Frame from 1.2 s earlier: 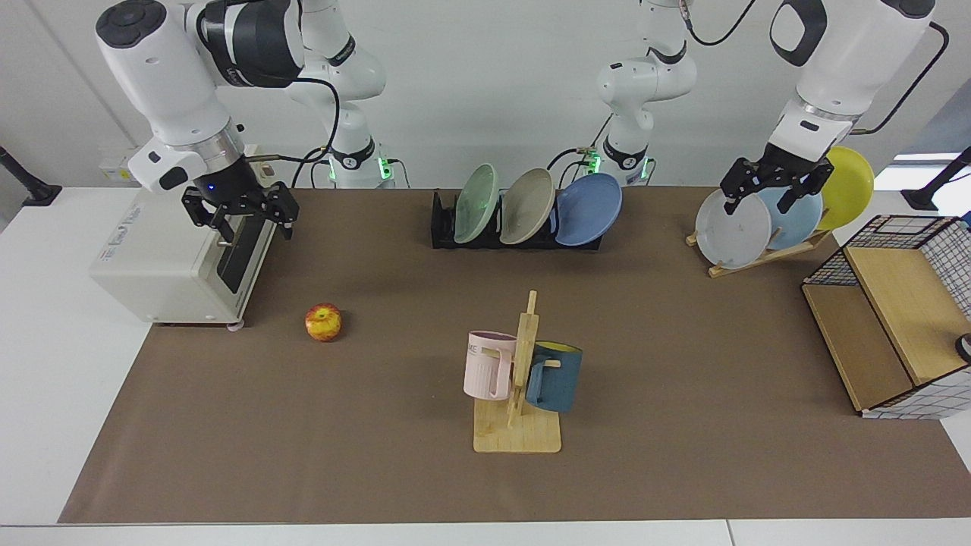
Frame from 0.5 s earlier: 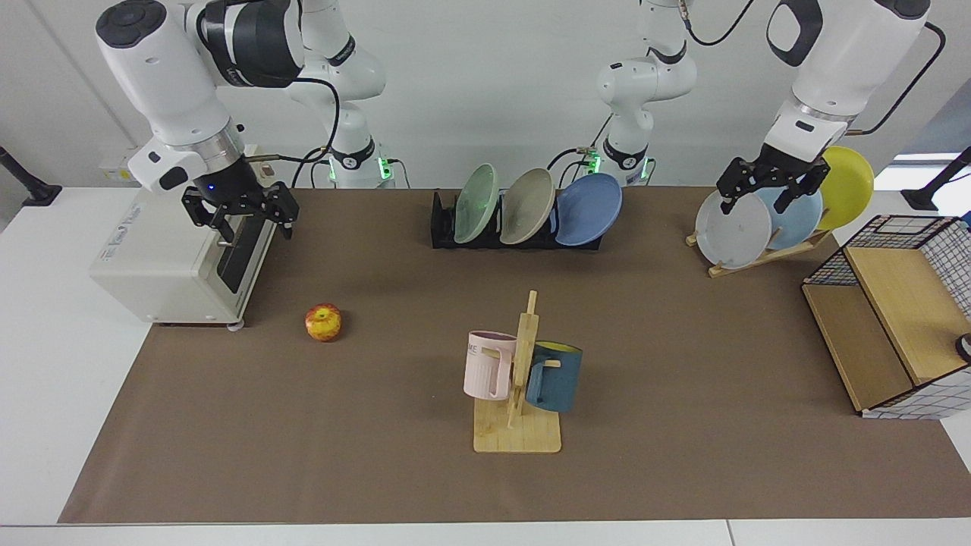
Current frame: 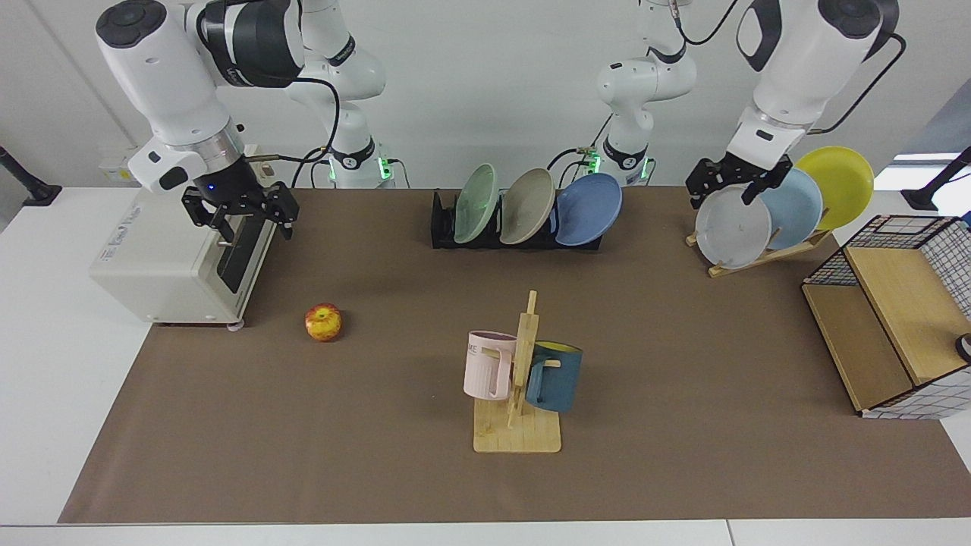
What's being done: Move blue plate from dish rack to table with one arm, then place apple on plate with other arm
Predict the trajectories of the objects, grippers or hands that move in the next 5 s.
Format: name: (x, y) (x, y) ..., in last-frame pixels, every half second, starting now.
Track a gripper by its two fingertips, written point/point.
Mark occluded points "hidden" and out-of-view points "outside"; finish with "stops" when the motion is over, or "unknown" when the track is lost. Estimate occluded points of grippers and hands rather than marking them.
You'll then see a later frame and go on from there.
blue plate: (587, 209) (587, 209) (587, 209) (587, 209) (587, 209) (587, 209) (587, 209) (586, 208) (590, 202) (596, 205) (595, 241)
red-yellow apple: (323, 322) (323, 322) (323, 322) (323, 322) (323, 322) (323, 322) (323, 322) (323, 322) (322, 322) (317, 324) (303, 316)
robot's left gripper: (694, 206)/(741, 201) (623, 191)/(668, 178) (626, 184)/(667, 166) (605, 193)/(644, 178) (599, 202)/(636, 189) (604, 204)/(634, 196) (612, 206)/(625, 203) (613, 200)/(618, 199) (612, 179)/(615, 177) (632, 172)/(636, 170) (630, 221)/(633, 219)
robot's right gripper: (234, 240)/(289, 238) (234, 240)/(289, 238) (234, 240)/(289, 238) (234, 240)/(289, 238) (245, 248)/(299, 244) (281, 307)/(328, 303) (298, 330)/(342, 326) (303, 333)/(345, 330) (312, 332)/(343, 329) (306, 337)/(337, 334) (293, 328)/(326, 325)

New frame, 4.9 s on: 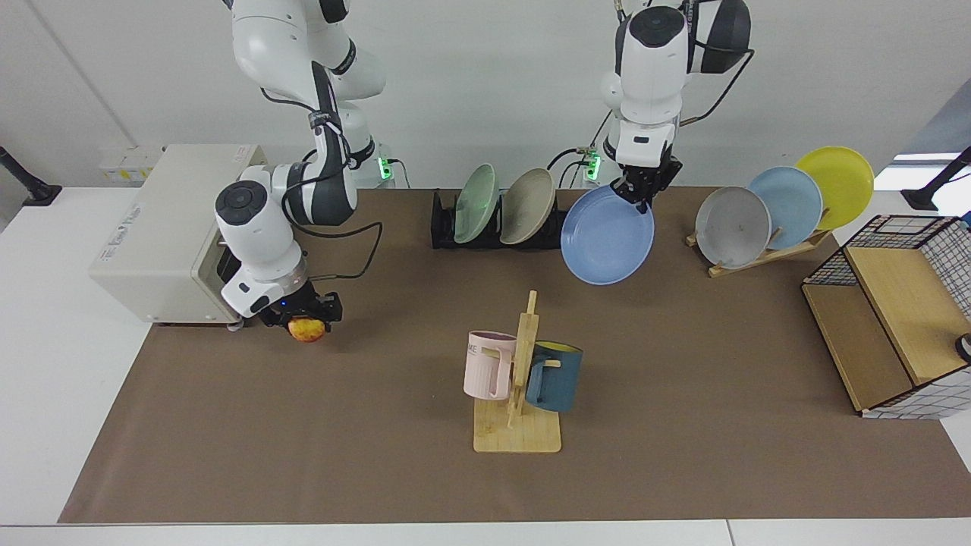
blue plate: (607, 235) (552, 267) (517, 290) (507, 294) stops
red-yellow apple: (306, 323) (293, 290) (287, 273) (293, 273) (323, 272) (377, 276) (450, 276) (497, 283) (509, 289) stops
robot's left gripper: (640, 212)/(644, 211) (594, 247)/(597, 246) (543, 277)/(546, 276) (539, 278)/(542, 277) (531, 280)/(554, 273) (559, 277)/(594, 265) (618, 245)/(659, 231) (665, 226)/(709, 215) (685, 213)/(731, 205) stops
robot's right gripper: (296, 333)/(329, 330) (281, 294)/(316, 291) (277, 284)/(313, 281) (280, 284)/(316, 281) (306, 282)/(342, 279) (364, 286)/(398, 285) (436, 284)/(468, 285) (487, 294)/(517, 296) (492, 297)/(527, 301) (468, 296)/(511, 297) (354, 312)/(402, 306)

